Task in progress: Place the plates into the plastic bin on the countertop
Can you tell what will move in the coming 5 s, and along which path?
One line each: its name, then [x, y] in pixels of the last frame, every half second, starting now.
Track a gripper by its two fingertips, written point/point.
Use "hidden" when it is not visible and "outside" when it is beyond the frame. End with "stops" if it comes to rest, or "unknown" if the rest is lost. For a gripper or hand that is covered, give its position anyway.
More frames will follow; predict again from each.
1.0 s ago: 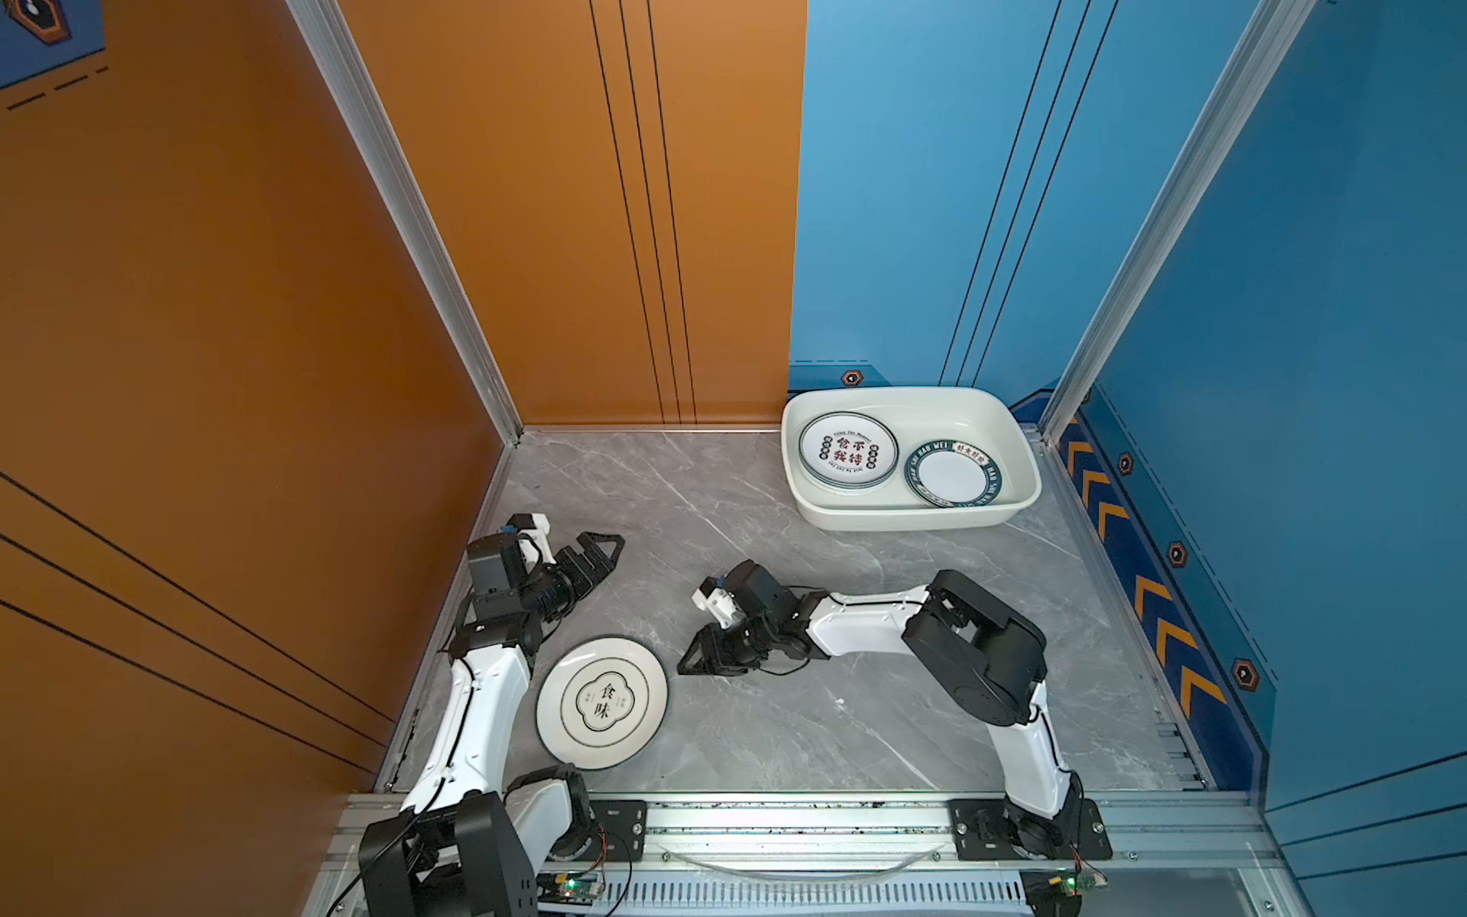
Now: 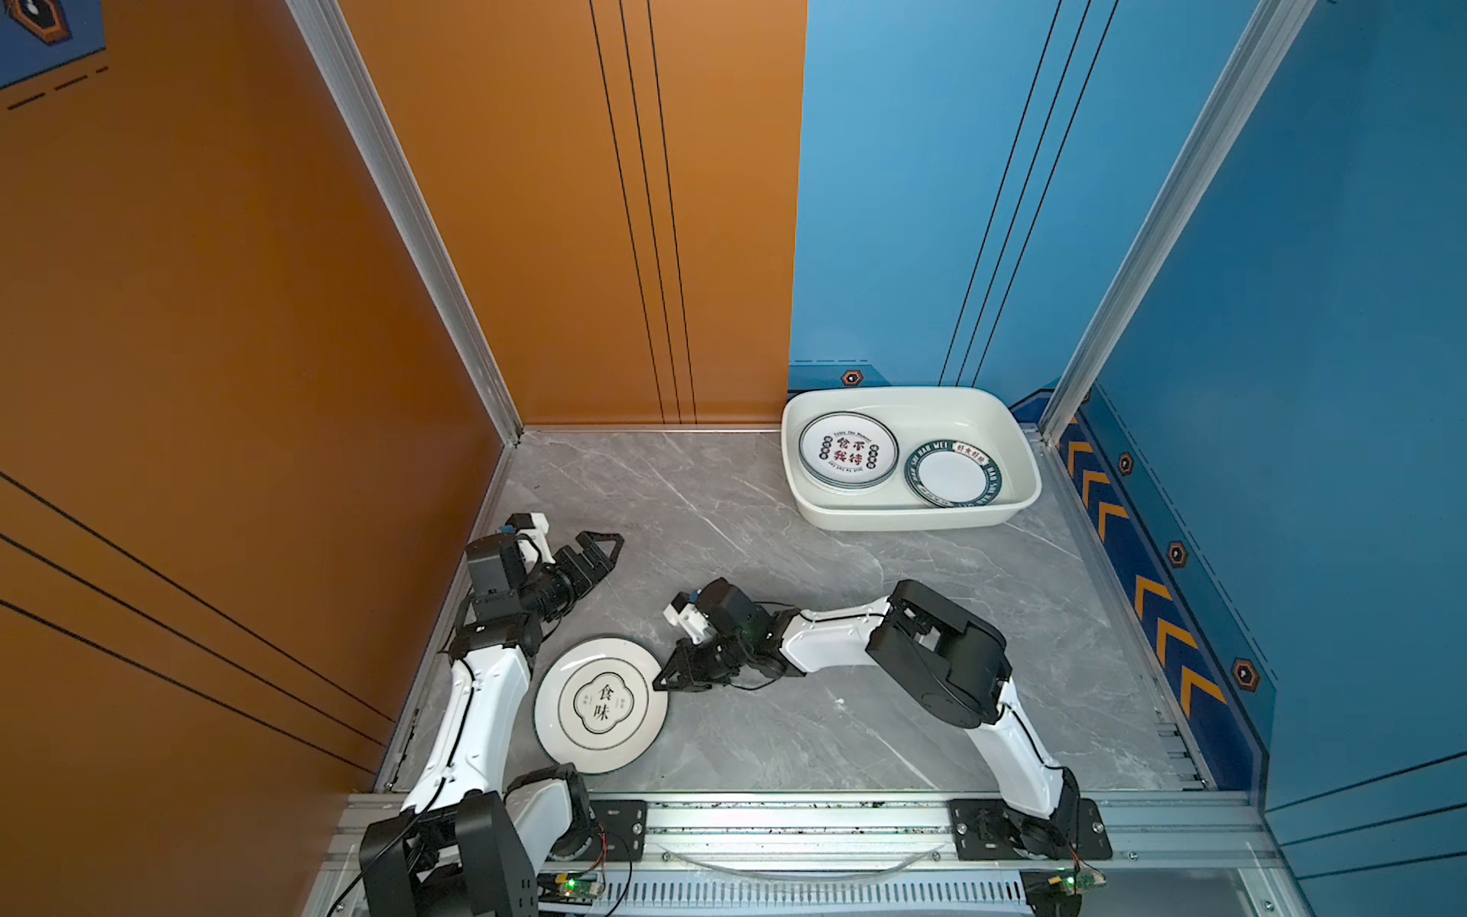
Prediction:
white plate with black flower outline: [601, 702] [654, 672] [742, 595] [804, 546] [789, 549] [776, 550] [776, 552] [786, 558] [791, 562] [816, 533] [857, 480]
robot's left gripper: [589, 572]/[620, 539] [589, 573]/[620, 540] [621, 568]/[653, 541] [702, 563]/[734, 555] [736, 571]/[758, 565] [752, 556]/[759, 552] [753, 559]/[757, 557] [764, 565]/[767, 563] [768, 568]/[771, 566] [751, 573]/[783, 570] [725, 572]/[765, 570]
robot's right gripper: [657, 687]/[659, 687] [705, 663]/[707, 663] [800, 575]/[802, 576] [857, 550]/[859, 551] [844, 552]/[845, 553] [826, 553]/[827, 554] [824, 558]/[826, 558] [817, 549]/[825, 557] [809, 549]/[810, 551] [826, 551]/[828, 554] [891, 460]/[894, 463]

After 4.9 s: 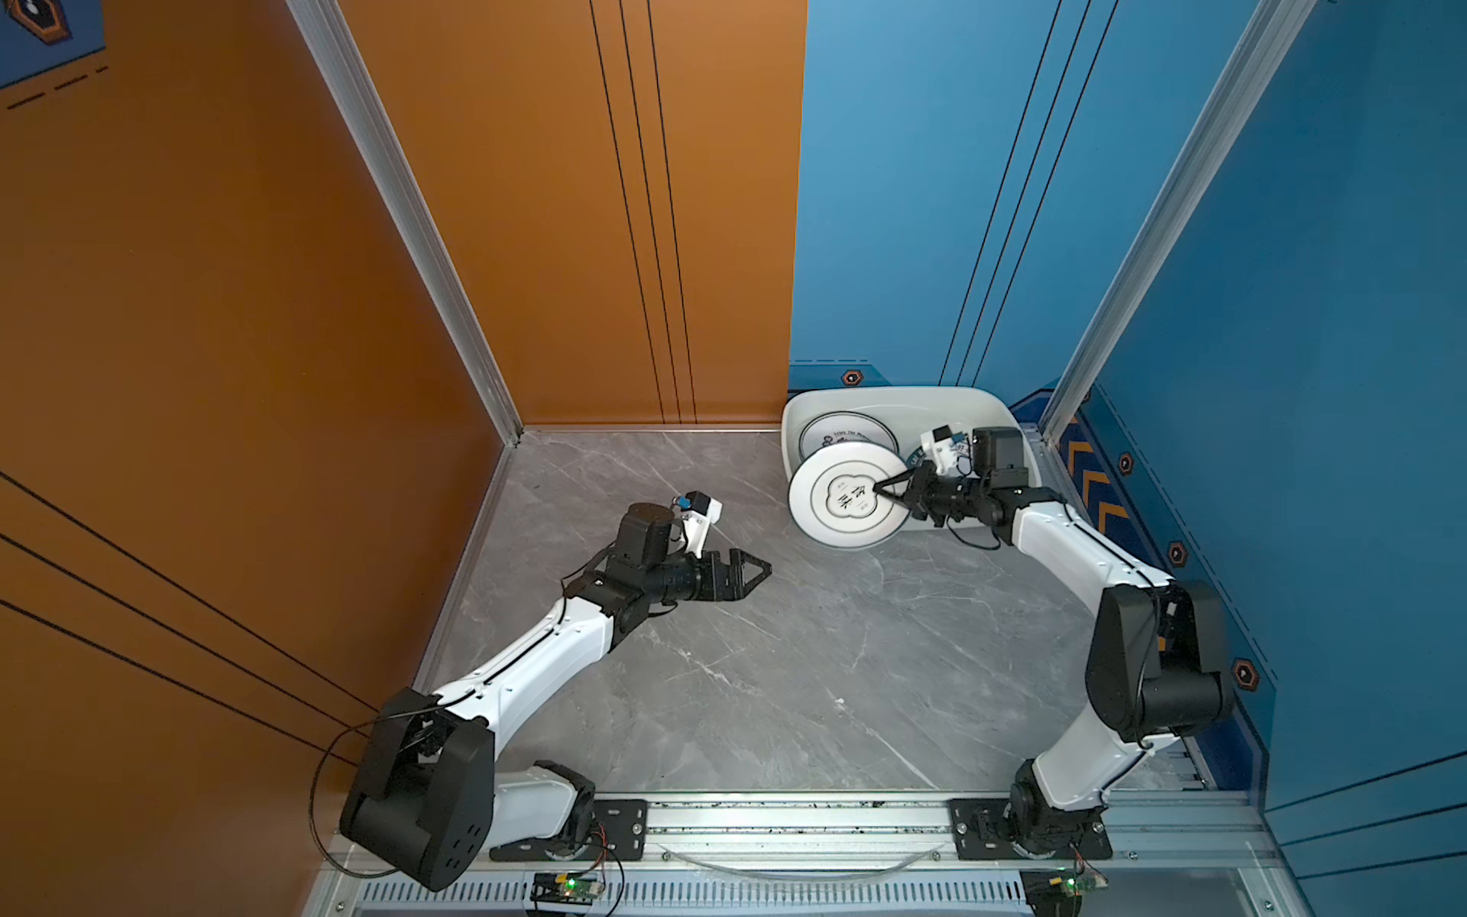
white plate with black flower outline: [850, 493] [876, 445] [873, 450] [873, 451] [870, 452] [854, 451] stops
robot's left gripper: [730, 571]/[769, 570] [711, 573]/[751, 571] [705, 572]/[745, 569] [701, 575]/[741, 571] [700, 579]/[740, 575] [699, 579]/[739, 575] [689, 576]/[730, 569] [602, 567]/[657, 557] [560, 588]/[619, 583] [560, 572]/[616, 565] [569, 553]/[624, 548]
robot's right gripper: [875, 489]/[878, 492] [899, 441]/[902, 444] [898, 446]/[901, 449] [897, 446]/[905, 453] [899, 445]/[912, 454] [887, 455]/[902, 463] [885, 447]/[906, 451] [965, 440]/[996, 447] [986, 579]/[1023, 590] [982, 560]/[1022, 571] [949, 557]/[1005, 562]

